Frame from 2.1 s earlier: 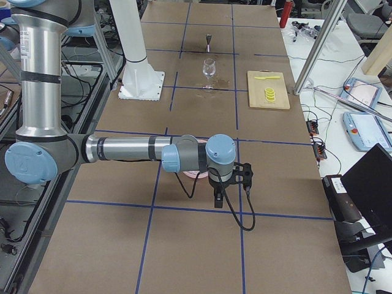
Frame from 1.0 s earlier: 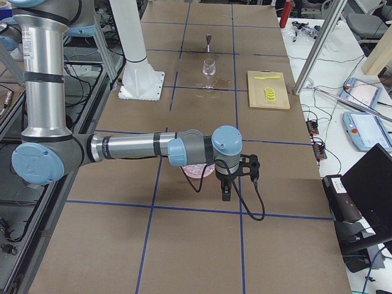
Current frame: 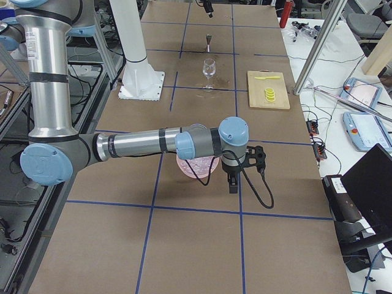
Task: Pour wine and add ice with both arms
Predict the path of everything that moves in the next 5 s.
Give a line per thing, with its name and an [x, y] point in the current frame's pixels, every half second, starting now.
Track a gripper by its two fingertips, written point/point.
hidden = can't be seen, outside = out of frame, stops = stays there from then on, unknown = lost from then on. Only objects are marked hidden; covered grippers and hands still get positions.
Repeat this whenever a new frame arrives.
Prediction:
robot's left gripper: [211, 13]/[210, 18] [206, 19]/[206, 25] [199, 28]/[200, 34] [195, 37]/[196, 44] [197, 40]/[199, 48] [198, 41]/[200, 49] [201, 43]/[203, 50] [205, 40]/[208, 46] [207, 40]/[210, 46] stops
robot's right gripper: [231, 168]/[232, 189] [230, 163]/[231, 184] [229, 155]/[230, 176] [230, 153]/[229, 174] stops

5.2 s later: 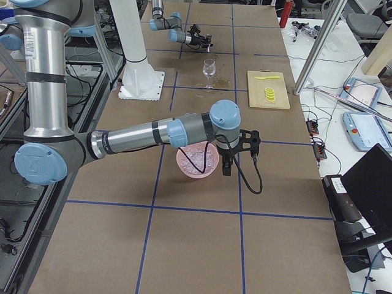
steel jigger: [209, 43] [211, 41] [213, 40] [215, 39] [220, 37] [222, 35] [225, 33] [227, 32] [227, 31] [225, 35] [223, 38]
robot's left gripper: [209, 42]/[211, 46] [211, 43]/[212, 45] [214, 40]/[214, 41] [217, 40]/[218, 41] [223, 38]/[224, 39] [226, 37]/[226, 38] [228, 36]/[228, 38] [230, 34]/[231, 35] [231, 32]/[232, 34] [232, 33]/[232, 35] [229, 40]/[229, 43]

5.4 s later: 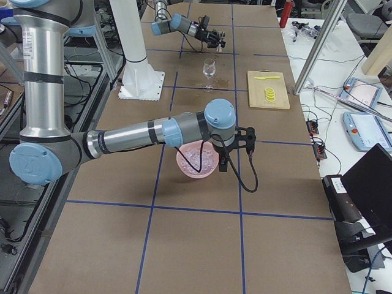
steel jigger: [221, 42] [217, 44] [213, 47] [212, 47] [212, 46] [212, 46] stops
robot's left gripper: [224, 45]/[224, 47] [220, 49]/[219, 52] [218, 50]/[217, 53] [217, 50]/[216, 53] [217, 52]/[216, 55] [218, 51]/[216, 54] [219, 48]/[217, 51] [219, 46]/[218, 50] [220, 45]/[218, 48] [220, 43]/[219, 46] [220, 42]/[219, 45]
robot's right gripper: [226, 146]/[224, 167] [226, 146]/[225, 167] [225, 144]/[224, 164] [222, 135]/[220, 154] [219, 132]/[217, 149] [218, 129]/[216, 146] [217, 130]/[215, 146] [216, 130]/[213, 146] stops

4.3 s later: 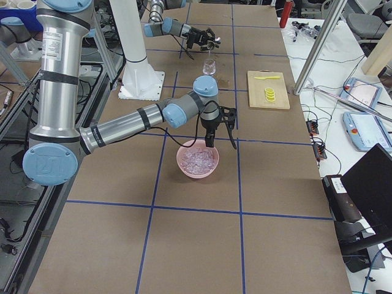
steel jigger: [212, 44] [212, 43] [213, 42] [213, 39] [214, 36] [214, 34] stops
robot's left gripper: [220, 44]/[218, 47] [220, 42]/[219, 45] [220, 42]/[219, 45] [220, 40]/[218, 43] [219, 36]/[218, 39] [219, 35]/[217, 38] stops
robot's right gripper: [215, 130]/[212, 147] [214, 131]/[211, 147] [213, 133]/[211, 148] [213, 133]/[210, 149] [208, 140]/[206, 156] [207, 141]/[205, 157] [205, 144]/[203, 159] [202, 146]/[200, 161] [200, 151]/[198, 165] [200, 153]/[198, 166] [200, 155]/[198, 166]

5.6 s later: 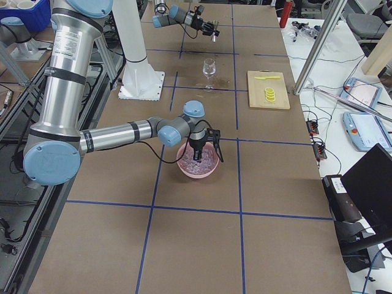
steel jigger: [214, 31] [214, 32] [213, 33] [212, 34] [213, 33] [212, 35] [211, 38] [209, 40] stops
clear ice cube: [198, 161] [198, 151] [199, 142] [200, 132] [202, 123] [204, 115] [206, 107] [208, 99] [209, 96] [210, 93] [210, 91]
robot's left gripper: [218, 34]/[218, 36] [218, 35]/[217, 36] [216, 35]/[215, 37] [215, 37]/[215, 39] [216, 37]/[216, 38] [216, 36]/[216, 38] [213, 40]/[213, 41] [211, 42]/[212, 44] stops
robot's right gripper: [200, 158]/[199, 162] [200, 151]/[200, 154] [202, 140]/[202, 144] [202, 129]/[202, 133] [205, 119]/[205, 123] [206, 109]/[206, 113] [210, 99]/[210, 102] [212, 93]/[212, 96] [213, 90]/[212, 94] [213, 88]/[213, 92] [214, 85]/[214, 89]

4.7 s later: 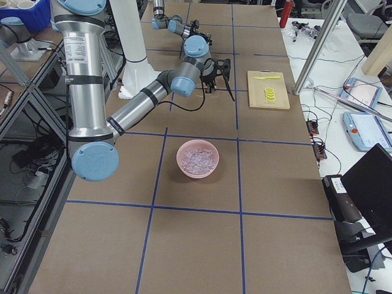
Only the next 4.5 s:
clear ice cube: [210, 92] [211, 90] [211, 88] [212, 87] [212, 86] [211, 78] [210, 69] [209, 65] [209, 63] [208, 61]
robot's left gripper: [211, 43]/[211, 45] [211, 41]/[211, 45] [209, 37]/[208, 45] [206, 40]/[205, 47] [201, 36]/[198, 43] [193, 35]/[190, 42] [189, 32]/[185, 39] [196, 23]/[191, 30] [204, 14]/[198, 22] [209, 7]/[202, 15]
robot's right gripper: [214, 86]/[214, 90] [215, 84]/[214, 88] [215, 82]/[215, 86] [216, 82]/[215, 86] [216, 81]/[215, 85] [214, 74]/[214, 77] [212, 64]/[212, 67] [211, 57]/[211, 61] stops

